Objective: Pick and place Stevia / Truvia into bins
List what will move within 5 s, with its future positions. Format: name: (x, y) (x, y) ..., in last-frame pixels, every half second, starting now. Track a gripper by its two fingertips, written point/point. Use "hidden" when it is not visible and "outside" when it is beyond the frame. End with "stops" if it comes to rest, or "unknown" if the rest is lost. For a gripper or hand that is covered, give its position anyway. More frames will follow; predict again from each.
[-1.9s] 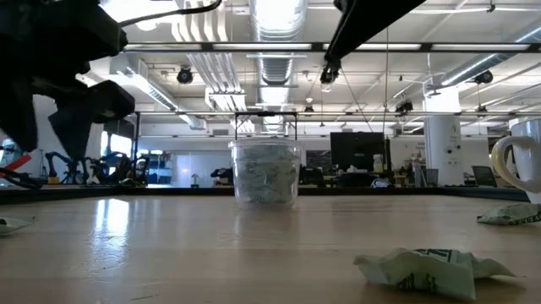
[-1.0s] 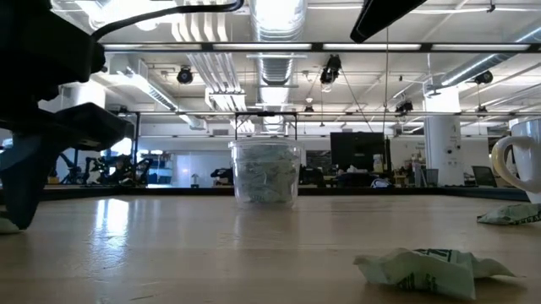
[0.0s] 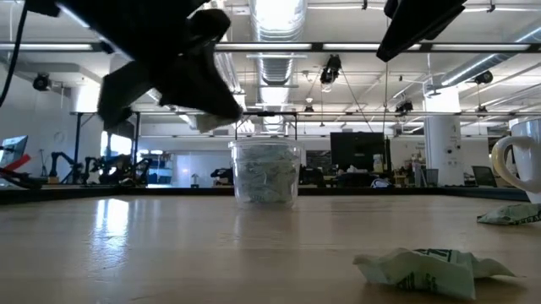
green sweetener packet: (215, 121) (263, 101) (260, 121) (265, 155) stops
green sweetener packet: (512, 215) (512, 215) (512, 215) (512, 215) (512, 215) (512, 215) (512, 215) (514, 215) (516, 216) (517, 216) (405, 125)
robot's left gripper: (234, 113)/(234, 113) (275, 91)/(275, 91) (272, 109)/(272, 109) (281, 155)/(281, 155) (278, 151)/(278, 151) (280, 135)/(274, 136) (259, 85)/(249, 78) (166, 52)/(134, 38) (142, 22)/(108, 5) (141, 24)/(106, 7) (122, 59)/(87, 40)
robot's right gripper: (385, 51)/(381, 57) (392, 47)/(388, 53) (392, 51)/(387, 57) (391, 52)/(387, 57) (391, 53)/(386, 58) (392, 55)/(387, 60) (407, 77)/(401, 81) (488, 175)/(476, 175) (515, 204)/(506, 201) (523, 219)/(522, 218) (400, 136)/(400, 136)

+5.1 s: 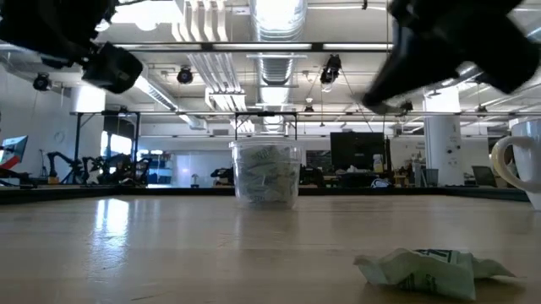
green sweetener packet: (382, 106) (292, 118) (274, 133) (274, 149) hidden hidden hidden hidden hidden hidden hidden
green sweetener packet: hidden hidden hidden hidden hidden hidden hidden (146, 79) (226, 98) (256, 127) (260, 144)
robot's left gripper: (113, 75)/(78, 55) (85, 142)/(48, 124) (57, 149)/outside outside outside outside outside (133, 88)/(133, 88) (242, 93)/(242, 93) (256, 129)/(256, 129) (256, 138)/(253, 142)
robot's right gripper: (368, 103)/(368, 103) (288, 115)/(288, 115) (273, 131)/(273, 131) (271, 131)/(270, 128) (281, 81)/(277, 81) (290, 60)/(284, 61) (339, 80)/(333, 81) (471, 44)/(458, 56) outside outside outside

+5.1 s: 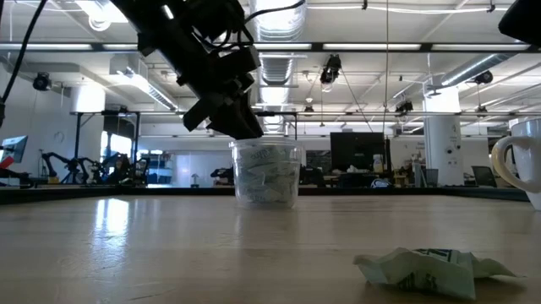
robot's left gripper: (256, 134)/(253, 141) (224, 113)/(219, 118) (206, 93)/(201, 95) (199, 98)/(194, 100) stops
robot's right gripper: outside outside outside outside outside outside outside outside outside outside (445, 107)/(445, 107)

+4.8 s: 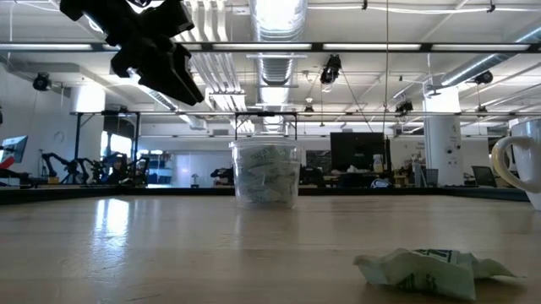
green sweetener packet: hidden (306, 108) (286, 122) (269, 141) (274, 149) (272, 149) hidden hidden hidden hidden hidden
robot's left gripper: (199, 99)/(193, 101) (189, 105)/(183, 105) (173, 92)/(162, 87) (170, 86)/(158, 81) (172, 82)/(160, 77) (172, 83)/(159, 78) (138, 83)/(114, 73) outside outside outside outside
robot's right gripper: outside (349, 96)/(349, 96) (276, 119)/(276, 119) (265, 144)/(265, 144) (268, 153)/(268, 153) (265, 138)/(265, 140) (278, 121)/(277, 124) (310, 73)/(305, 77) (369, 27)/(357, 36) outside/(398, 5) outside

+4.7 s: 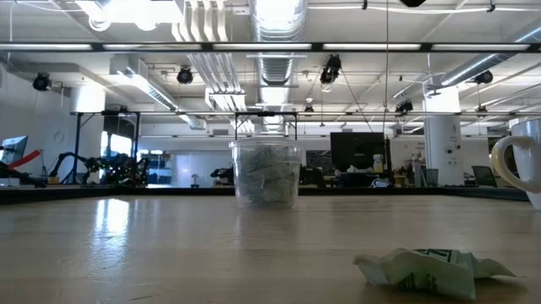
green sweetener packet: hidden hidden (239, 66) (251, 90) (261, 126) (267, 148) stops
robot's left gripper: outside (78, 77)/(78, 77) (213, 53)/(213, 53) (264, 106)/(264, 106) (267, 146)/(267, 146) (267, 138)/(265, 138) (256, 111)/(248, 107) (236, 60)/(224, 51) (230, 50)/(217, 40) (225, 56)/(212, 45) (215, 67)/(201, 57)

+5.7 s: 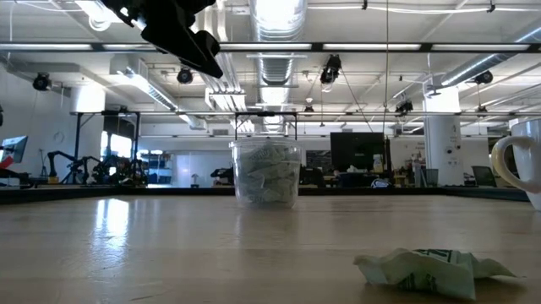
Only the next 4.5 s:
green sweetener packet: hidden hidden hidden hidden hidden hidden hidden (306, 115) (278, 123) (270, 133)
robot's left gripper: (217, 75)/(204, 64) (218, 79)/(204, 69) (218, 79)/(204, 69) (218, 79)/(204, 69) (218, 79)/(204, 69) (219, 82)/(208, 74) (200, 105)/(192, 97) (168, 139)/(154, 132) (167, 122)/(147, 111) (166, 111)/(144, 99)
robot's right gripper: outside outside outside outside outside outside (365, 117)/(365, 117) (306, 103)/(306, 103) (276, 123)/(276, 123) (267, 128)/(268, 128)

